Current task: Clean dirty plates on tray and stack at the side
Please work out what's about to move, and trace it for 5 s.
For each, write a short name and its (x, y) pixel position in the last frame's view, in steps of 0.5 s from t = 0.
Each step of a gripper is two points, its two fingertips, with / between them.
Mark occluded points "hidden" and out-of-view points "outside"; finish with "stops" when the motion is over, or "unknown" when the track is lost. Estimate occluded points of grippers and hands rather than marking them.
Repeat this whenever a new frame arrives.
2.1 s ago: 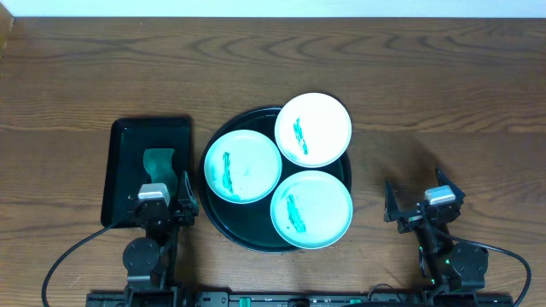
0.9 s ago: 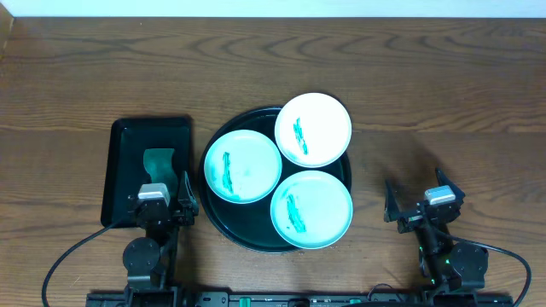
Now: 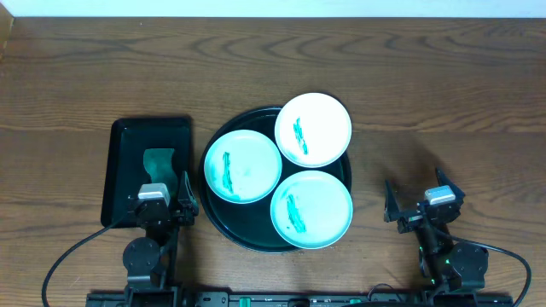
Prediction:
robot's left gripper: (151, 176)/(184, 174) (151, 176)/(184, 174) (151, 176)/(184, 174) (151, 176)/(184, 174) (151, 176)/(184, 174) (151, 176)/(184, 174) (151, 176)/(184, 174) (151, 176)/(184, 174) (151, 176)/(184, 174) (146, 175)/(180, 173) (140, 167)/(176, 165)
robot's right gripper: (387, 180)/(434, 169) (387, 180)/(434, 169) (387, 180)/(434, 169) (387, 180)/(434, 169) (387, 180)/(434, 169) (387, 180)/(434, 169) (387, 180)/(434, 169) (387, 180)/(434, 169) (387, 179)/(434, 168) (388, 178)/(436, 166) (388, 169)/(436, 155)

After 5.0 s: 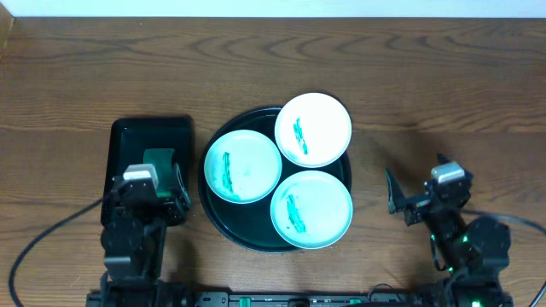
robot's left gripper: (140, 167)/(176, 165) (136, 159)/(172, 157) (149, 153)/(184, 151) (160, 147)/(193, 145) (152, 153)/(185, 148) (123, 161)/(157, 149) (126, 163)/(159, 152) (132, 168)/(163, 159) (143, 172)/(166, 166) (154, 176)/(173, 171) (159, 172)/(165, 170)
robot's right gripper: (388, 169)/(436, 155) (383, 149)/(429, 133) (375, 146)/(416, 132) (365, 133)/(399, 121) (308, 137)/(326, 134) (281, 151)/(290, 150) (277, 163)/(284, 162) (279, 162)/(279, 162) stops

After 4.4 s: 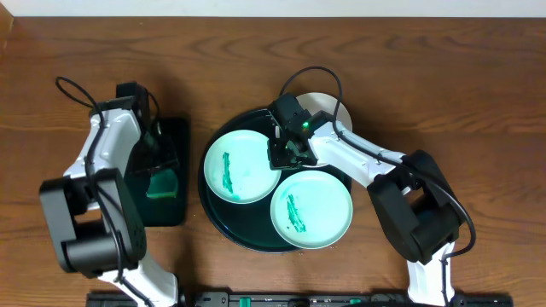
green sponge: (160, 172) (160, 172) (160, 171) (157, 166) (160, 170) (160, 171) (158, 167) (152, 161) (150, 159) (149, 157) (189, 151)
robot's left gripper: (153, 174)/(173, 168) (157, 173)/(166, 171) (161, 170)/(163, 170) (155, 163)/(157, 162) (161, 170)/(163, 169) (163, 171)/(165, 170) (160, 168)/(161, 168) (149, 158)/(151, 158) (146, 159)/(147, 158) (145, 156)/(147, 155) (190, 145)/(191, 145)

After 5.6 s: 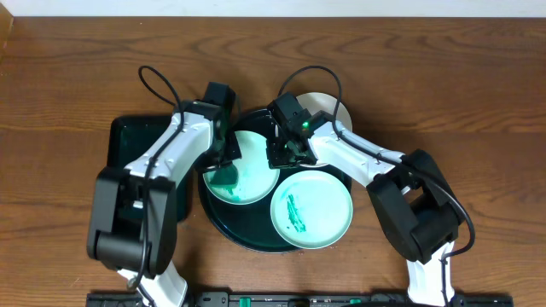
green sponge: (222, 166) (234, 170) (235, 171) (223, 170) (218, 169) (203, 159) (184, 146) (166, 135) (156, 146) stops
mint green plate: (241, 167) (241, 169) (241, 169) (241, 169) (241, 169) (240, 169) (240, 169) (240, 169) (243, 158) (252, 131) (260, 128)
robot's left gripper: (222, 165)/(223, 165) (246, 170)/(248, 170) (224, 169)/(225, 168) (237, 166)/(239, 165) (213, 169)/(214, 169) (236, 164)/(238, 163) (227, 152)/(228, 151) (159, 135)/(161, 135) (151, 145)/(153, 144) stops
robot's right gripper: (277, 161)/(277, 161) (277, 161)/(277, 161) (277, 161)/(277, 161) (277, 161)/(277, 161) (277, 161)/(277, 161) (277, 162)/(277, 162) (277, 162)/(277, 162) (275, 161)/(275, 161) (275, 142)/(275, 142) (279, 130)/(279, 130) (282, 123)/(282, 123)

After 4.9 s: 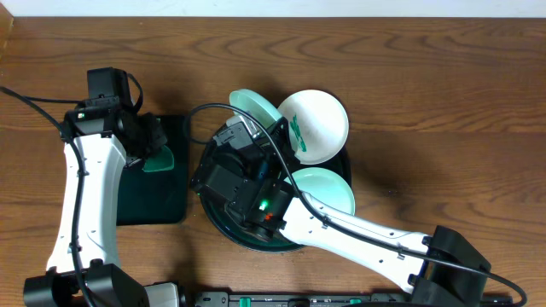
green sponge: (156, 146) (156, 147) (156, 147) (156, 148) (156, 148) (156, 148) (156, 148) (158, 148) (180, 148) (187, 148) (195, 159)
mint green plate: (263, 119) (243, 171) (237, 188) (236, 191) (235, 190) (235, 190) (240, 177) (246, 170) (244, 171) stops
robot's left gripper: (151, 145)/(152, 144) (151, 147)/(153, 146) (151, 147)/(153, 146) (151, 147)/(153, 146) (151, 147)/(153, 146) (151, 147)/(153, 146) (151, 147)/(153, 146) (152, 147)/(154, 146) (178, 147)/(180, 146) (184, 147)/(186, 146) (196, 158)/(198, 158)
robot's right gripper: (284, 121)/(284, 121) (271, 149)/(271, 149) (270, 169)/(270, 169) (266, 165)/(278, 158) (250, 159)/(259, 149) (256, 160)/(256, 160) (266, 153)/(266, 153) (283, 150)/(283, 150) (278, 159)/(280, 159) (280, 167)/(281, 167) (279, 166)/(279, 166)

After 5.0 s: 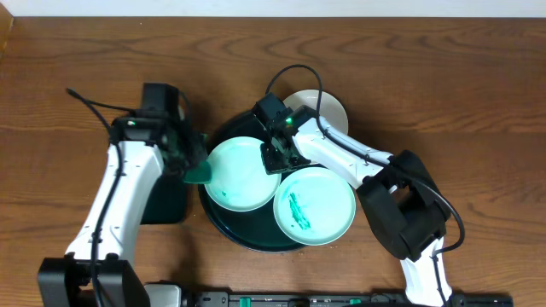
green sponge: (195, 159) (216, 174) (237, 177) (227, 172) (234, 175) (223, 173) (189, 164) (154, 159) stops
mint green plate: (243, 174) (243, 175) (243, 175) (243, 175) (242, 179) (242, 181) (241, 180) (241, 180) (241, 180) (246, 166) (254, 130)
mint green plate: (315, 206) (315, 206) (315, 206) (315, 205) (318, 198) (320, 193) stops
white plate: (311, 127) (311, 127) (311, 127) (309, 126) (303, 121) (299, 119) stops
robot's left gripper: (196, 158)/(198, 158) (219, 176)/(221, 175) (237, 177)/(239, 177) (220, 164)/(221, 163) (234, 180)/(236, 180) (224, 172)/(226, 171) (194, 151)/(195, 151) (149, 156)/(151, 156) stops
robot's right gripper: (279, 166)/(279, 166) (279, 167)/(279, 167) (279, 166)/(279, 166) (279, 167)/(279, 167) (278, 167)/(278, 167) (278, 168)/(278, 168) (277, 168)/(277, 168) (276, 168)/(277, 168) (275, 169)/(275, 169) (278, 144)/(278, 144) (279, 125)/(279, 125)

